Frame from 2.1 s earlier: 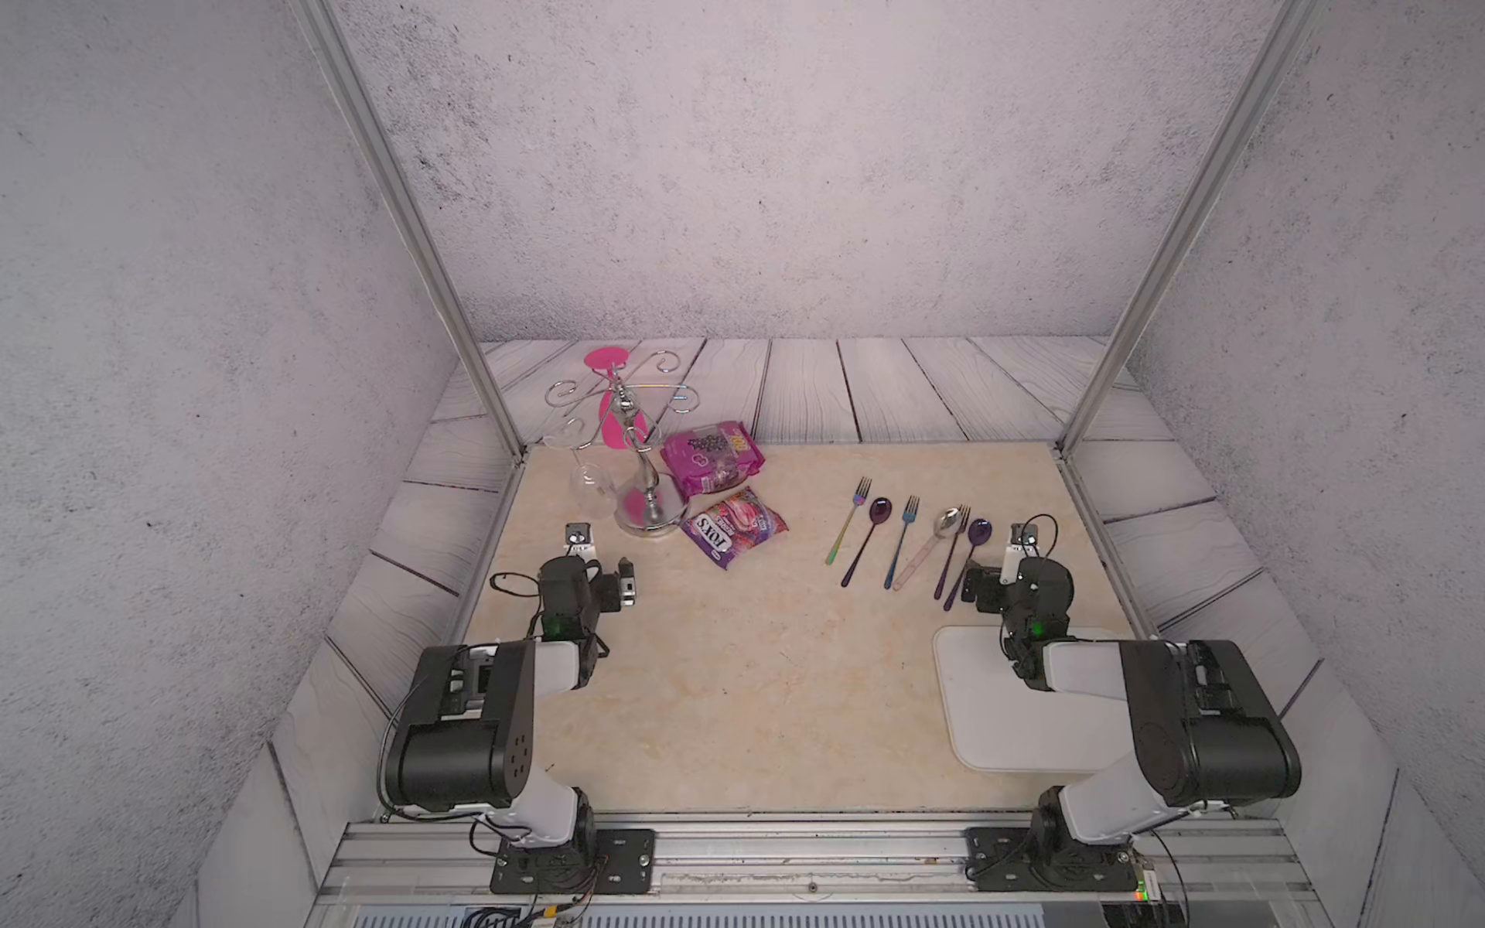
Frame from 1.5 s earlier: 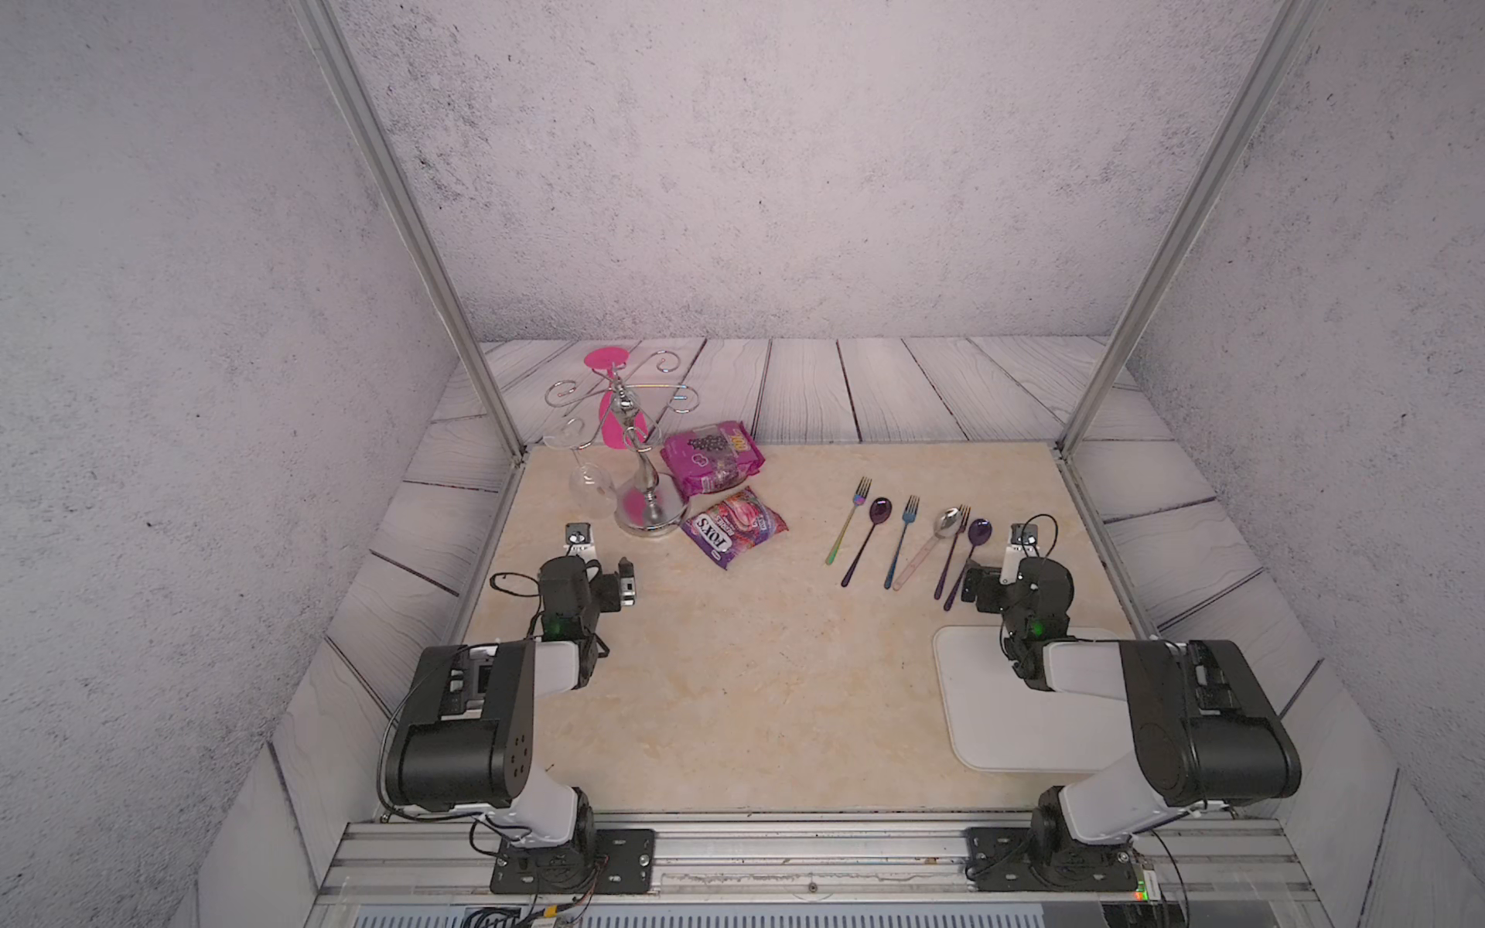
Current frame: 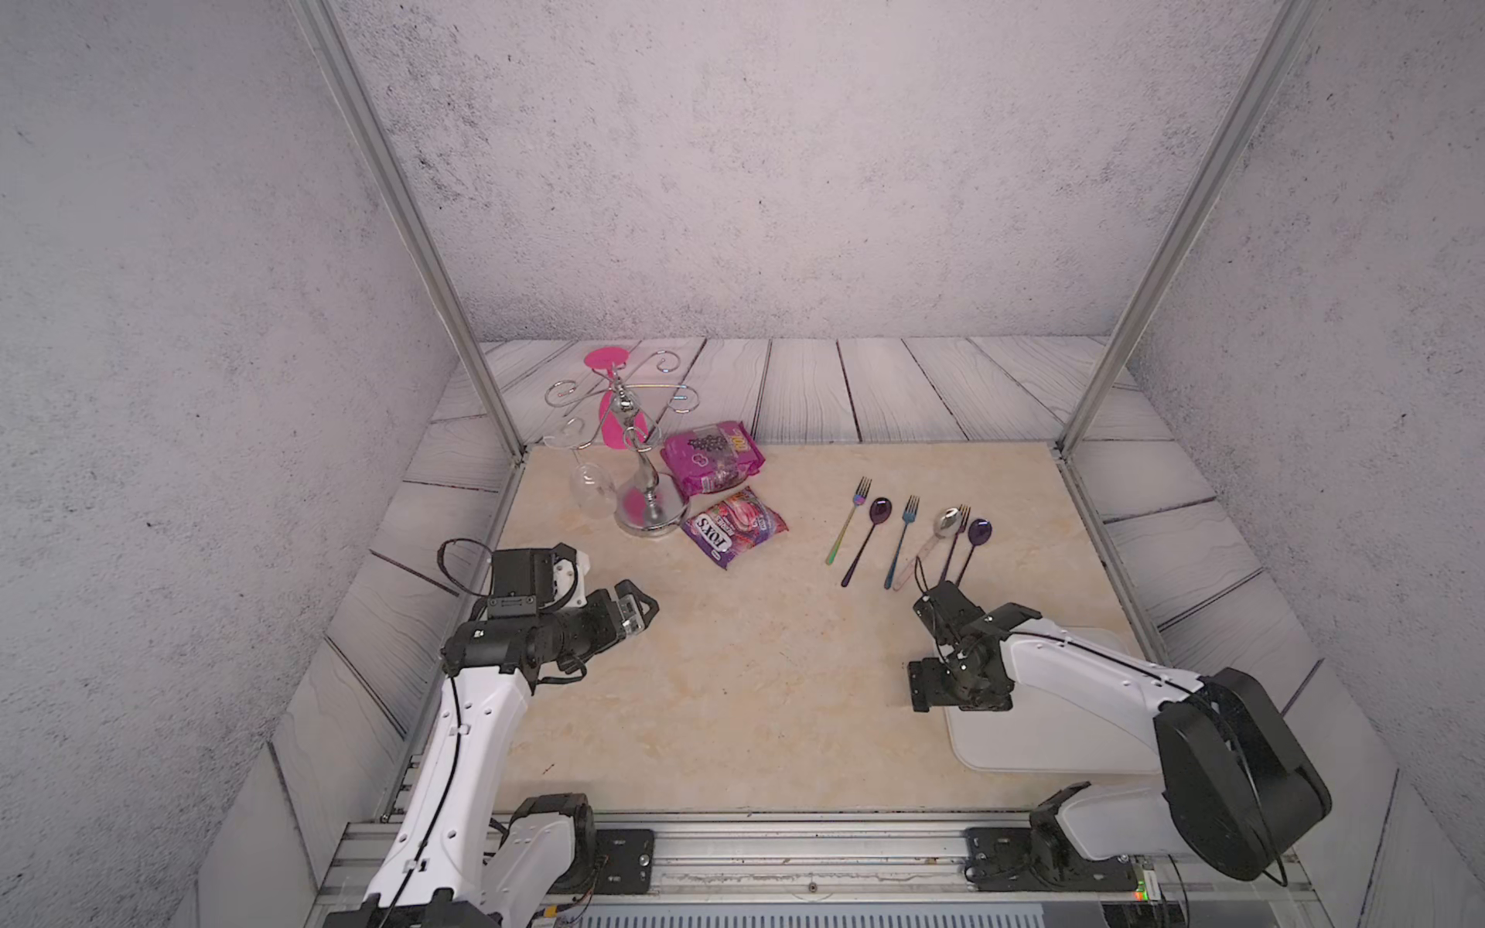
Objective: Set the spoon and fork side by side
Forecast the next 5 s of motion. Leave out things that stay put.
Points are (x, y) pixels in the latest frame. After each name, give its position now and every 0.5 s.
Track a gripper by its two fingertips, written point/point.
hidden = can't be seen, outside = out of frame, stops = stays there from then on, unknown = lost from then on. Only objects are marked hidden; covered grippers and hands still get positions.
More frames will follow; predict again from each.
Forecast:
white rectangular tray: (1046, 698) (1042, 699) (1000, 701) (890, 693) (840, 689) (840, 689) (827, 693) (814, 697) (801, 701) stops
robot's left gripper: (610, 635)/(657, 606) (610, 636)/(659, 607) (608, 635)/(656, 607) (607, 636)/(656, 608) (607, 637)/(656, 608) (642, 640)/(691, 615) (675, 678)/(725, 657) (679, 677)/(730, 656) (674, 677)/(725, 657) (651, 646)/(696, 632) (631, 643)/(691, 629)
robot's right gripper: (920, 700)/(976, 700) (931, 696)/(952, 697) (909, 703)/(910, 704) (771, 694)/(774, 694) (741, 699)/(765, 698) (845, 629)/(895, 632) (903, 661)/(952, 675) (875, 694)/(913, 714) (889, 655)/(940, 667) (929, 558)/(973, 569) (943, 547)/(964, 554)

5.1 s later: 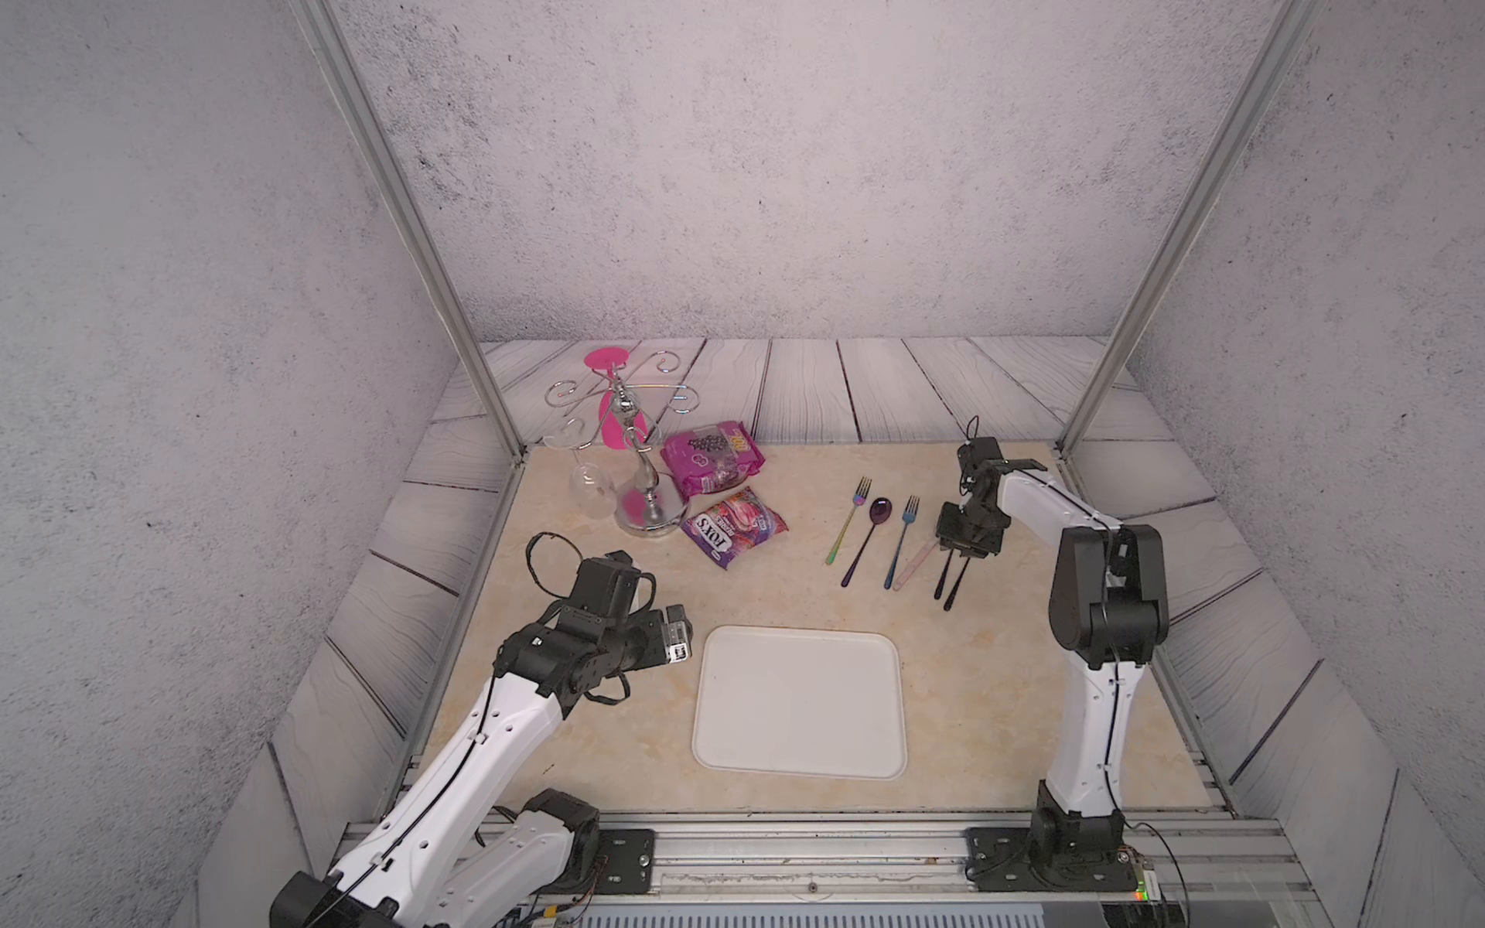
dark purple fork: (951, 552) (953, 552) (954, 552) (956, 552) (965, 566) (835, 696) (755, 713) (720, 705) stops
robot's left gripper: (631, 643)/(691, 630) (631, 644)/(691, 630) (631, 644)/(691, 631) (632, 645)/(692, 632) (613, 635)/(675, 622) (561, 643)/(631, 629) stops
robot's right gripper: (942, 547)/(960, 553) (947, 551)/(963, 556) (951, 544)/(964, 548) (958, 543)/(959, 544) (965, 547)/(966, 548) (831, 677)/(833, 677) (733, 694)/(734, 695) (718, 683)/(719, 683) stops

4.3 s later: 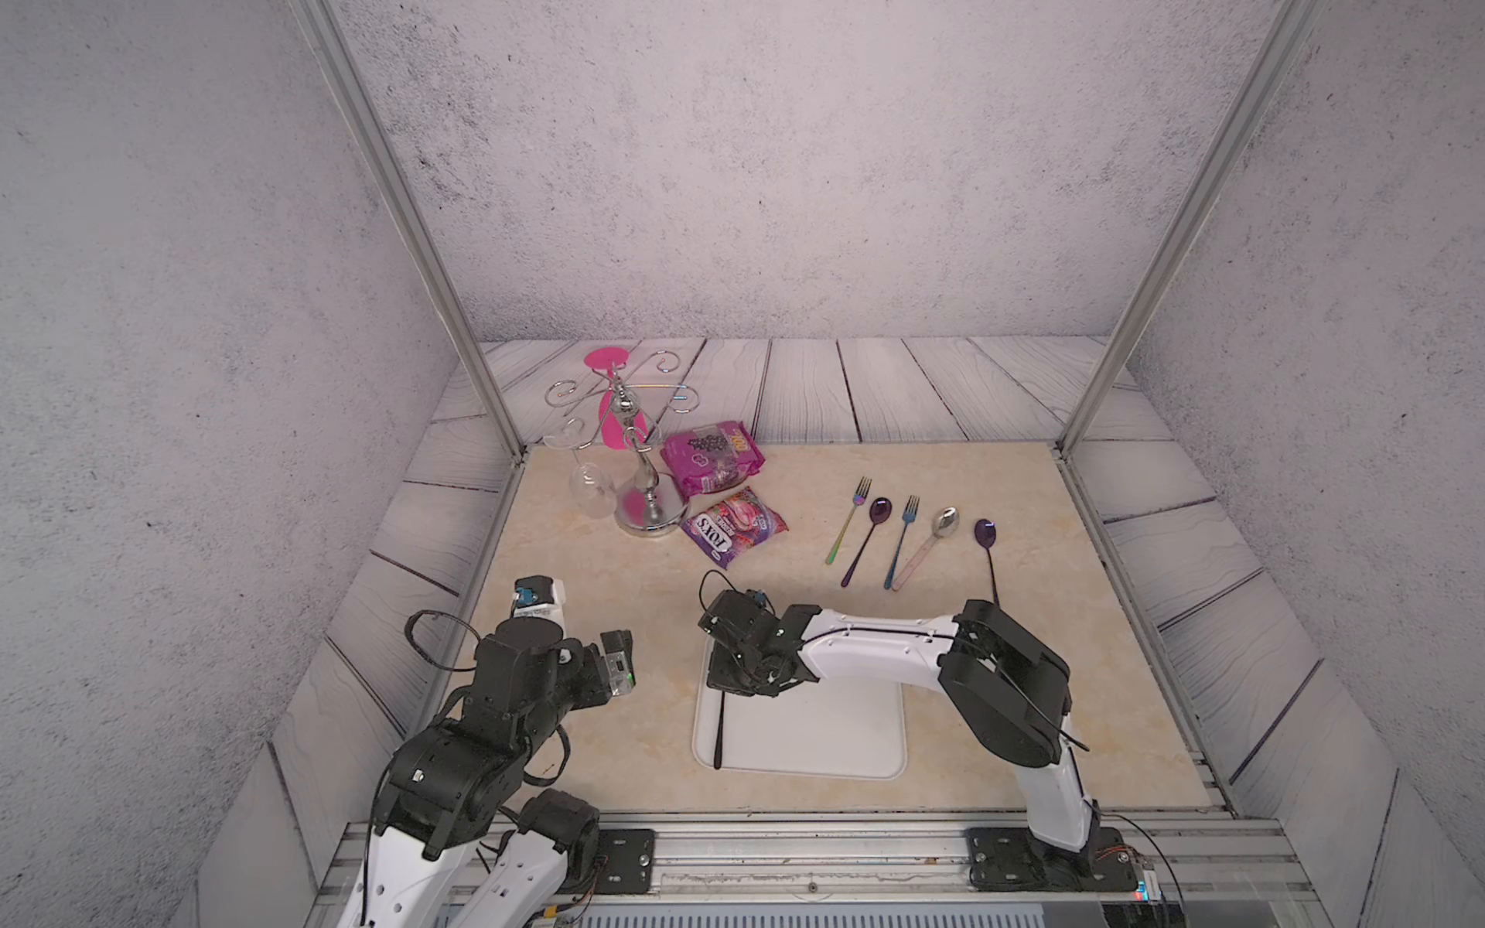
dark purple spoon: (991, 568) (991, 568) (991, 568) (991, 568) (991, 568) (991, 568) (991, 574) (991, 580) (933, 615) (845, 662) (787, 678)
robot's left gripper: (560, 650)/(629, 637) (560, 650)/(630, 637) (560, 650)/(630, 637) (563, 650)/(632, 636) (587, 643)/(654, 633) (663, 637)/(718, 642) (676, 623)/(726, 639) (653, 612)/(709, 630) (606, 608)/(671, 617) (587, 616)/(655, 622) (587, 617)/(654, 622)
robot's right gripper: (723, 678)/(725, 678) (721, 677)/(724, 678) (711, 675)/(731, 680) (799, 599)/(825, 601) (969, 571)/(1000, 577) (973, 547)/(999, 550) (977, 557)/(993, 559) (986, 560)/(988, 560) (987, 568)/(988, 568) (826, 644)/(827, 644) (765, 656)/(766, 656)

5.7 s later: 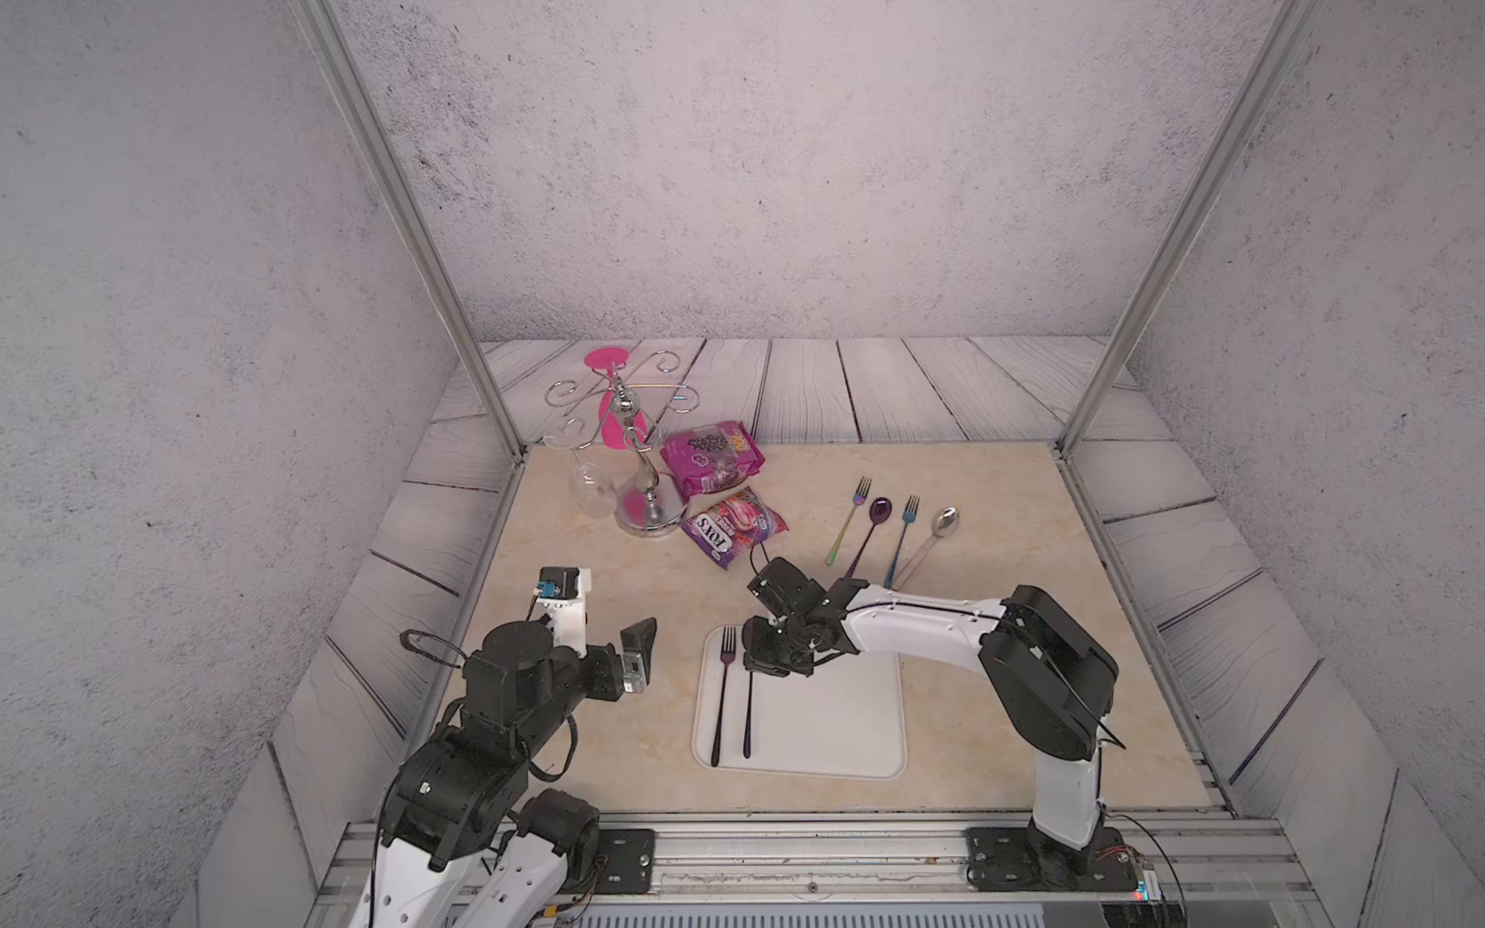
blue fork: (900, 541) (900, 541) (900, 541) (900, 541) (900, 541) (900, 541) (900, 541) (899, 542) (898, 543) (911, 528) (879, 581)
robot's right gripper: (748, 668)/(750, 668) (749, 677)/(750, 677) (747, 676)/(748, 676) (741, 677)/(752, 680) (740, 676)/(755, 679) (830, 598)/(851, 601) (894, 520)/(911, 525) (895, 527)/(909, 530) (900, 531)/(901, 531) (908, 520)/(909, 521) (873, 585)/(875, 585)

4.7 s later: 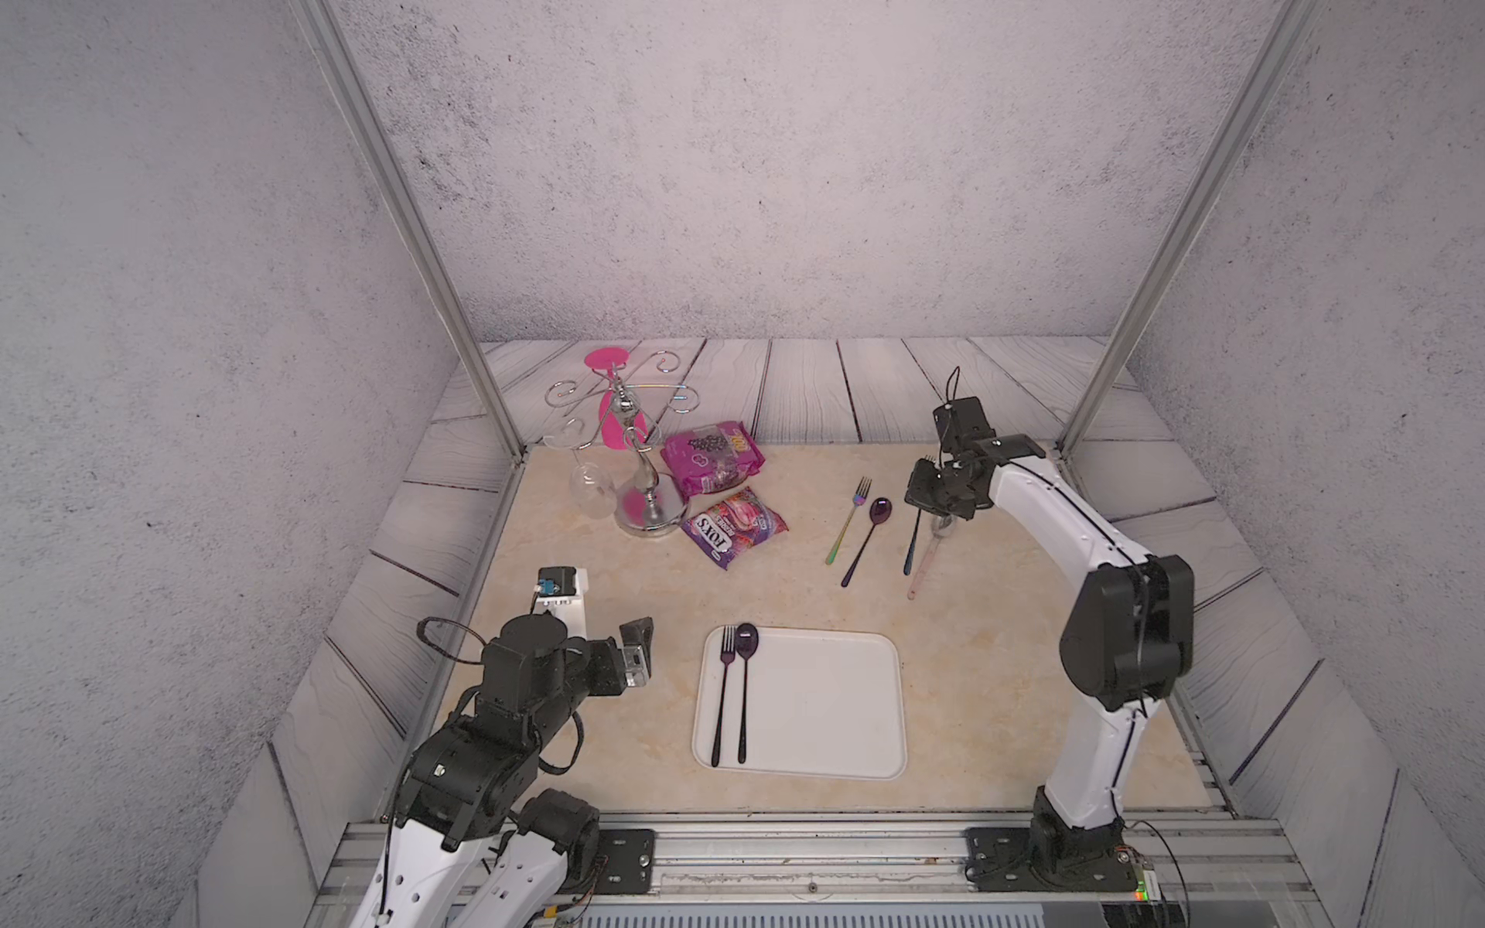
blue fork: (917, 522) (853, 620) (802, 698) (796, 697) stops
robot's right gripper: (916, 503)/(917, 503) (846, 662)/(847, 662) (798, 678)/(799, 679) (787, 672)/(788, 672) (790, 678)/(791, 678) (784, 674)/(798, 678) (849, 609)/(871, 614) (924, 536)/(946, 545) (919, 545)/(938, 552) (929, 549)/(932, 550) (943, 557)/(946, 558)

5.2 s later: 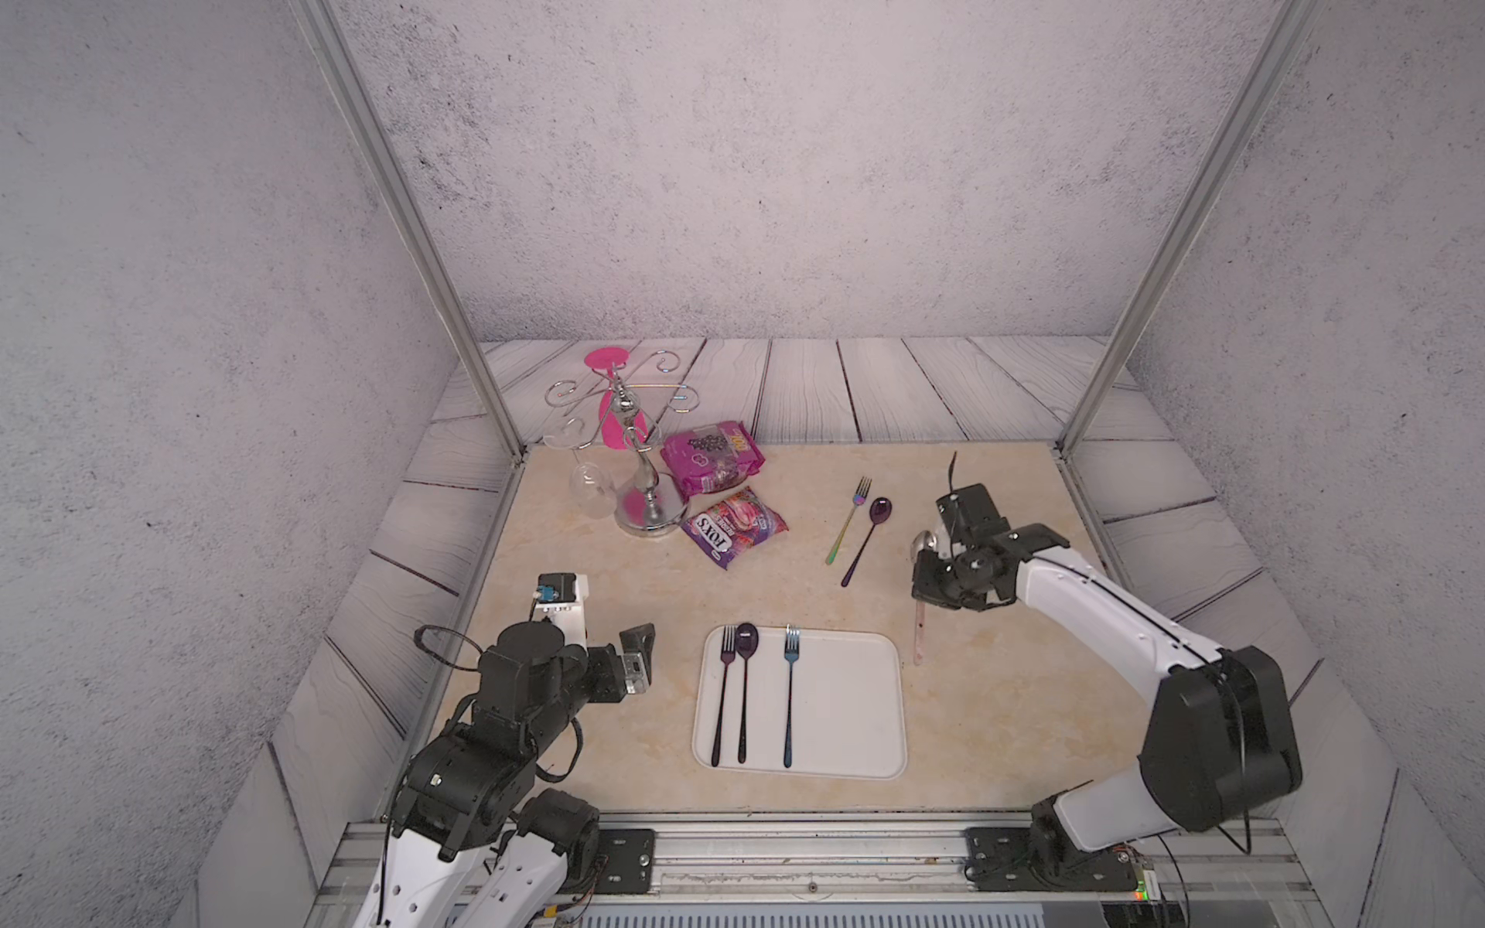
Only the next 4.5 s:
silver spoon with pink handle: (921, 594) (842, 703) (825, 699) stops
robot's right gripper: (917, 593)/(921, 594) (841, 698)/(844, 699) (820, 697)/(824, 698) (818, 690)/(822, 691) (819, 690)/(822, 691) (817, 689)/(820, 690) (809, 687)/(823, 690) (812, 689)/(830, 692) (814, 710)/(836, 711) (813, 706)/(835, 706)

